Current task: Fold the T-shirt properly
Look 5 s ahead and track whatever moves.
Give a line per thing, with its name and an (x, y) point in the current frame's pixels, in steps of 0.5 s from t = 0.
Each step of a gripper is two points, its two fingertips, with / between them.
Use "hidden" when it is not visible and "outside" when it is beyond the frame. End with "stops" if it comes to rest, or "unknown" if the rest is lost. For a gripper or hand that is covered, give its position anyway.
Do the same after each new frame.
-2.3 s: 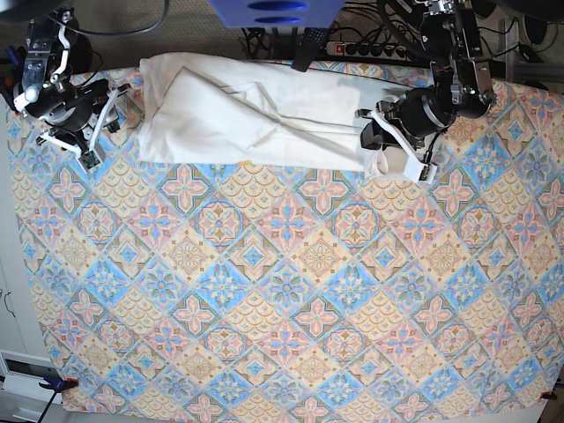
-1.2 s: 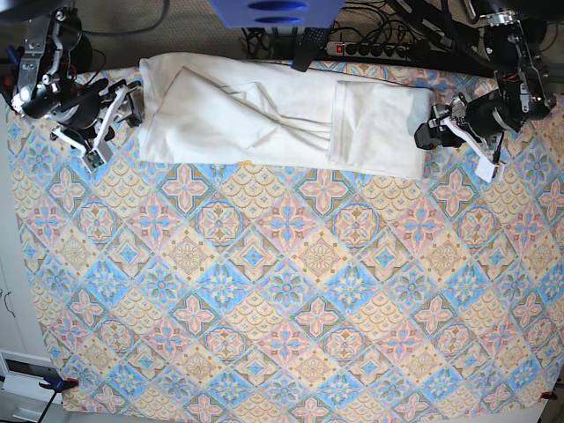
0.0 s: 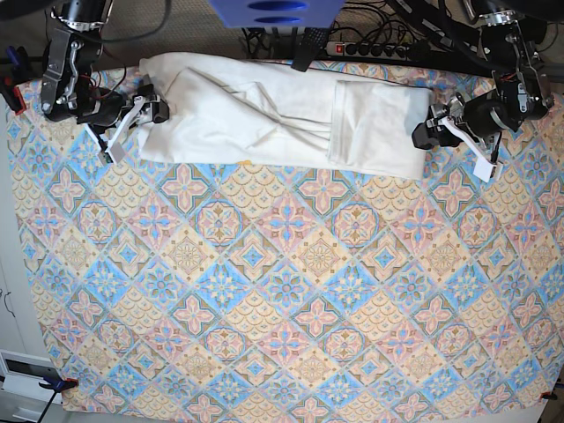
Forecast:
white T-shirt: (280, 118) (280, 118) (281, 118) (266, 119) (221, 129) (226, 135) (254, 132) (265, 133) (271, 137) (275, 140) (270, 141)
robot's left gripper: (437, 138)/(414, 138) (437, 139)/(414, 138) (437, 139)/(414, 138) (438, 144)/(414, 143) (438, 143)/(415, 143) (424, 134)/(417, 134) (415, 131)/(414, 131) (392, 122)/(391, 122) (371, 106)/(370, 106) (369, 117)/(368, 117) (346, 137)/(345, 136)
robot's right gripper: (165, 105)/(138, 111) (174, 105)/(148, 108) (195, 102)/(176, 103) (187, 96)/(183, 96) (113, 128)/(109, 127) (108, 150)/(104, 151) (204, 137)/(200, 140) (249, 121)/(245, 124) (275, 138)/(272, 142) (282, 125)/(273, 144) (235, 165)/(222, 181)

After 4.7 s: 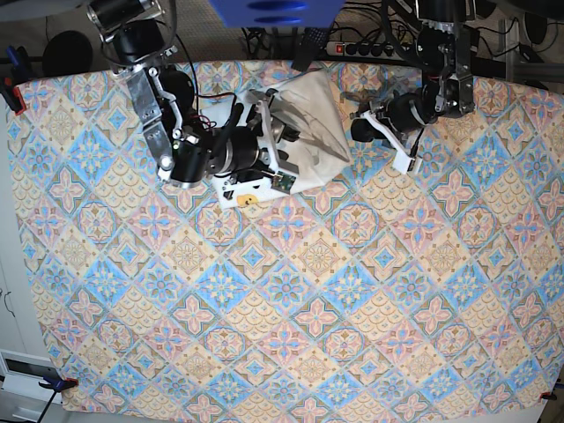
white T-shirt: (275, 140) (265, 141) (242, 145) stops
robot's left gripper: (357, 130)/(356, 130) (327, 155)/(326, 155) (314, 191)/(313, 191) (346, 123)/(345, 123) (297, 117)/(296, 116) (330, 130)/(329, 130) (316, 141)/(315, 141) (288, 127)/(288, 127) (364, 145)/(363, 144) (294, 98)/(294, 97) (305, 108)/(304, 107)
robot's right gripper: (279, 132)/(269, 150) (221, 165)/(209, 179) (211, 173)/(204, 181) (249, 187)/(244, 196) (266, 183)/(262, 190) (239, 221)/(233, 228) (235, 203)/(229, 209) (225, 216)/(218, 222) (221, 215)/(215, 221) (208, 214)/(202, 220) (204, 215)/(198, 221)

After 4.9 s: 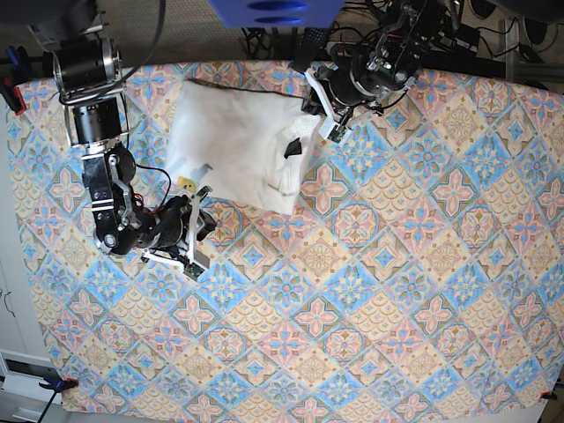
white T-shirt: (242, 145) (243, 146) (243, 147) (244, 151) (237, 157) (224, 169) (220, 174) (220, 174) (220, 174) (202, 180) (161, 189)
robot's left gripper: (302, 104)/(301, 104) (350, 133)/(349, 133) (326, 103)/(325, 103) (299, 110)/(298, 109) (295, 160)/(294, 160) (264, 213)/(263, 212) (350, 225)/(349, 225) (396, 159)/(395, 159) stops
robot's right gripper: (204, 215)/(198, 221) (205, 220)/(199, 227) (178, 210)/(172, 217) (170, 176)/(167, 180) (159, 141)/(156, 144) (136, 143)/(133, 147) (180, 145)/(177, 149) (259, 161)/(257, 165) (275, 150)/(274, 151) (229, 157)/(228, 158) (190, 163)/(189, 164)

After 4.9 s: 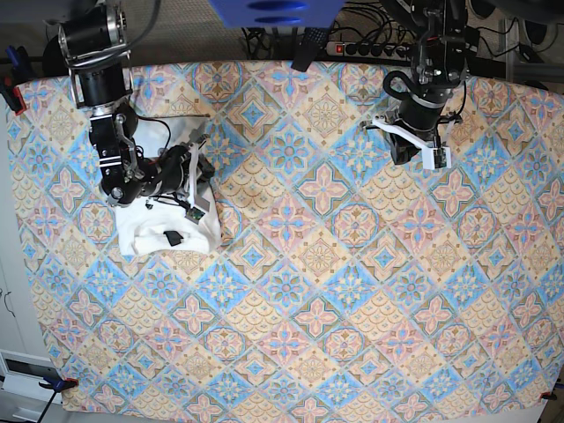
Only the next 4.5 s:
white T-shirt: (166, 188) (141, 194) (117, 200) stops
robot's left gripper: (393, 158)/(392, 158) (379, 154)/(378, 154) (382, 144)/(381, 144) (381, 144)/(380, 144) (381, 144)/(380, 144) (386, 126)/(385, 126) (401, 45)/(400, 45) outside outside (385, 6)/(385, 6)
robot's right gripper: (195, 160)/(194, 161) (156, 177)/(155, 178) (131, 149)/(130, 150) (106, 120)/(105, 121) (123, 127)/(122, 128) (122, 117)/(121, 118) (93, 41)/(92, 42) outside outside outside

